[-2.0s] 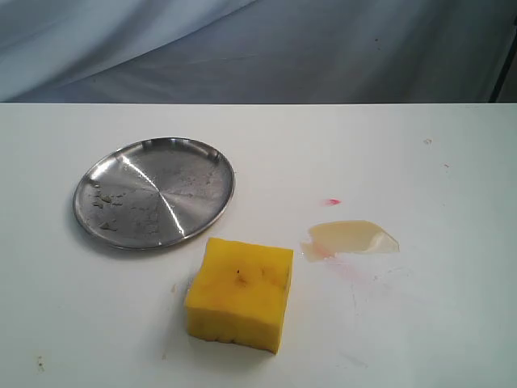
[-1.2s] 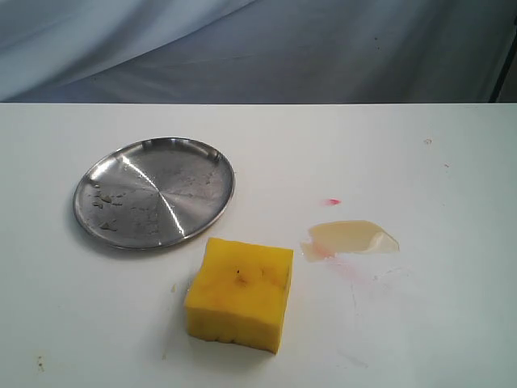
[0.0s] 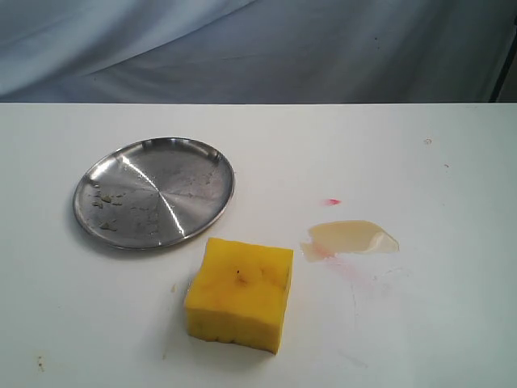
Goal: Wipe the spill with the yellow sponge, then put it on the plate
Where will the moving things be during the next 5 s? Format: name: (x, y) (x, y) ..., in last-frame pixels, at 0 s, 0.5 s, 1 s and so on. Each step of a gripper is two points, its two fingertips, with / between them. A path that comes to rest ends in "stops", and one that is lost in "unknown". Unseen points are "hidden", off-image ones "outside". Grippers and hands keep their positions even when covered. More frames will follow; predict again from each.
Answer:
yellow sponge: (239, 294) (239, 294) (239, 294) (239, 294) (239, 294) (239, 292) (240, 291) (254, 276) (302, 235) (326, 237) (341, 235)
robot's left gripper: outside outside outside (41, 196)/(81, 196) (157, 236)/(200, 235) (191, 283)/(232, 287) (204, 280)/(242, 280) (239, 260)/(242, 260) (291, 222)/(293, 222) (325, 219)/(327, 219) (361, 221)/(363, 221)

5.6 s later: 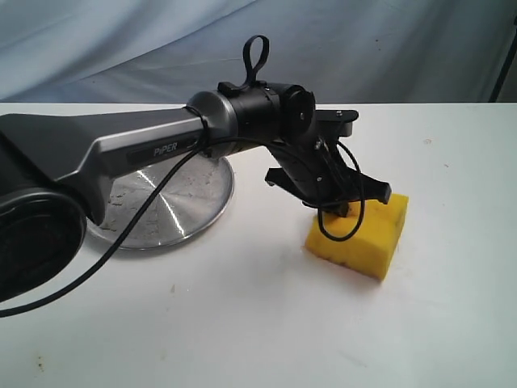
yellow sponge: (358, 232) (333, 227) (335, 234) (367, 239) (381, 233) (396, 251) (410, 268) (363, 225) (342, 234) (371, 258) (358, 237)
robot's left gripper: (344, 216)/(346, 216) (303, 208)/(305, 209) (317, 213)/(318, 214) (360, 221)/(362, 222) (323, 196)/(324, 196) (301, 203)/(302, 204) (392, 239)/(394, 240) (347, 193)/(349, 194) (315, 207)/(317, 208) (395, 263)/(397, 265) (339, 214)/(340, 215)

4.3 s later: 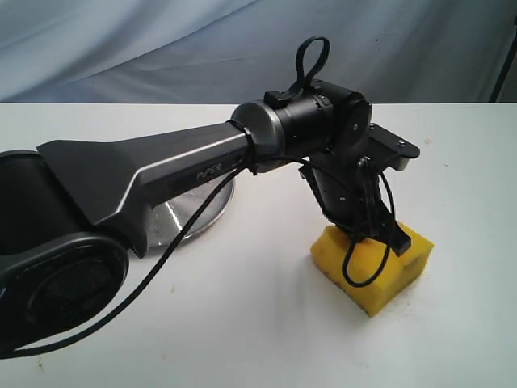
yellow sponge: (372, 264) (369, 247) (326, 216) (330, 217) (295, 176) (190, 151) (160, 163) (156, 184) (156, 188) stops
robot's left gripper: (359, 242)/(361, 243) (372, 238)/(374, 239) (312, 199)/(313, 199) (319, 195)/(320, 196) (297, 154)/(298, 154) (175, 135)/(176, 135) (141, 157)/(144, 157) (130, 167)/(164, 163) (101, 101)/(139, 99) (8, 5)/(58, 10) outside

